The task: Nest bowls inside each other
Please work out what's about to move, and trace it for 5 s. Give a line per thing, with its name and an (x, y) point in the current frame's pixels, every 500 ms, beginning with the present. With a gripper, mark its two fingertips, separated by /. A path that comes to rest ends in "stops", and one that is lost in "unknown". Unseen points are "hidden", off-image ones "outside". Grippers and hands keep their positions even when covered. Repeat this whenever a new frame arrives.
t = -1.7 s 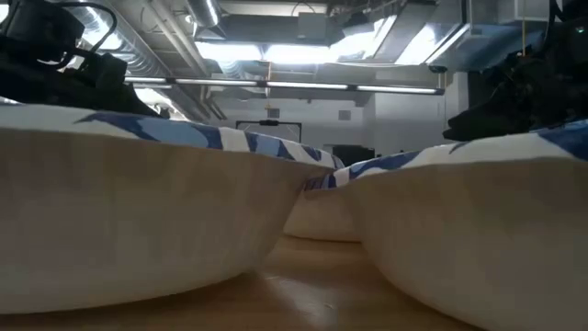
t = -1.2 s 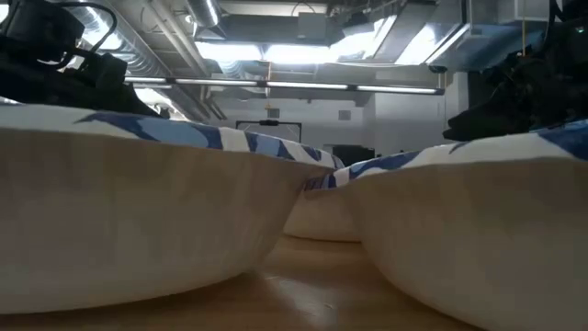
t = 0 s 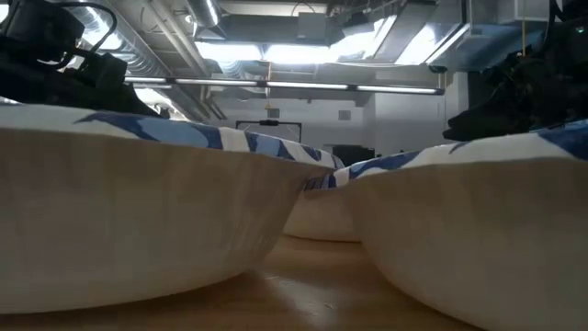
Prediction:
robot's right gripper: (448, 126)/(443, 136) (445, 119)/(440, 129) (437, 102)/(437, 112) (455, 80)/(457, 91) (459, 108)/(464, 114) (459, 149)/(469, 148) (450, 183)/(458, 180) (448, 204)/(454, 199) (445, 203)/(447, 202) (444, 195)/(445, 195) (401, 154)/(401, 154)

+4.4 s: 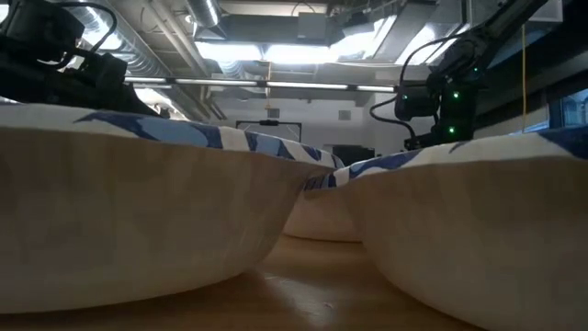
blue-patterned paper bowl: (473, 228) (473, 228) (473, 228) (473, 228) (473, 228) (473, 228) (473, 228) (473, 228) (473, 228) (473, 228) (483, 222)
blue-patterned paper bowl: hidden hidden (365, 141) (352, 153) (344, 173) (336, 175) hidden hidden hidden hidden hidden
robot's right gripper: (446, 201)/(447, 201) (408, 162)/(409, 162) (355, 113)/(355, 113) (331, 111)/(331, 111) (334, 160)/(334, 160) (325, 139)/(326, 141) (316, 113)/(318, 121) (371, 153)/(371, 160) (378, 172)/(383, 180) (405, 207)/(414, 210) (399, 209)/(403, 212)

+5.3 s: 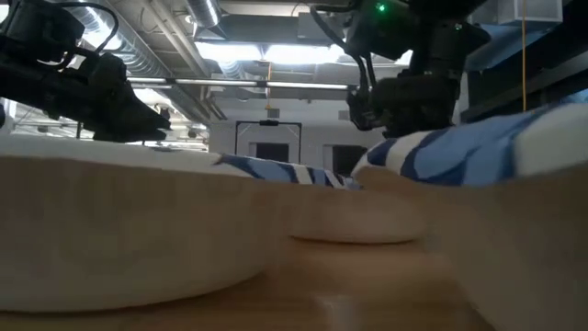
blue-patterned paper bowl: (345, 211) (329, 174) (322, 152) (322, 147) (323, 142) (325, 161) (326, 180) (328, 199) stops
robot's right gripper: (400, 208)/(400, 208) (371, 149)/(371, 149) (350, 133)/(350, 133) (349, 131)/(349, 131) (347, 127)/(347, 127) (349, 148)/(349, 148) (354, 159)/(355, 160) (352, 158)/(356, 160) (371, 86)/(370, 96) (419, 39)/(406, 57) (519, 58)/(489, 89)

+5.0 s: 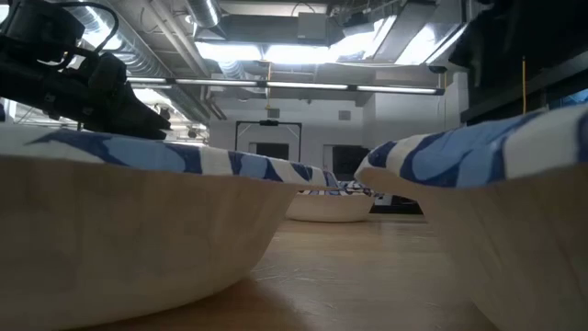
blue-patterned paper bowl: (501, 214) (501, 214) (501, 214) (512, 194) (524, 138) (453, 177) (368, 140) (321, 127) (329, 161) (331, 181) (331, 188)
robot's right gripper: (519, 58)/(489, 89) outside outside outside outside (501, 132)/(501, 133) (360, 88)/(360, 89) (356, 117)/(357, 117) (360, 150)/(360, 150) (358, 160)/(362, 162) (365, 137)/(369, 143)

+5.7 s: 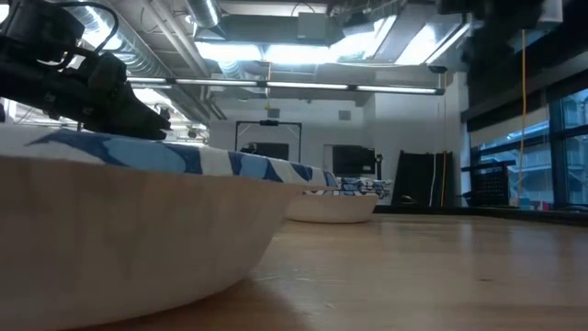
blue-patterned paper bowl: hidden hidden hidden hidden hidden hidden hidden (338, 52) (329, 103) (325, 157) (328, 178)
robot's right gripper: (484, 59)/(472, 84) outside outside outside outside outside outside (428, 73)/(428, 73) (353, 95)/(353, 95) (351, 153)/(351, 153) (348, 154)/(352, 157)

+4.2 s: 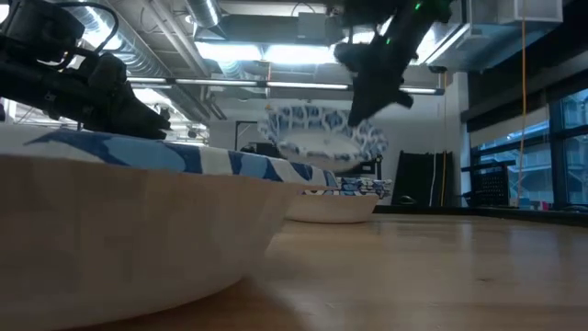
blue-patterned paper bowl: (322, 138) (327, 170) (329, 183) (330, 194) stops
robot's left gripper: (166, 136)/(169, 127) (166, 136)/(169, 127) (166, 136)/(169, 127) (167, 137)/(167, 134) (167, 129)/(168, 130) (206, 154)/(208, 154) (224, 180)/(227, 184) (217, 193)/(221, 199) (218, 197)/(219, 197) (223, 169)/(223, 169) (257, 112)/(257, 112)
robot's right gripper: (350, 127)/(351, 127) (351, 156)/(351, 156) (346, 154)/(355, 157) (333, 136)/(343, 138) (327, 129)/(337, 132) (321, 125)/(331, 129) (323, 127)/(334, 131) (324, 127)/(334, 131) (324, 127)/(335, 131) (328, 130)/(338, 133) (349, 141)/(359, 142)

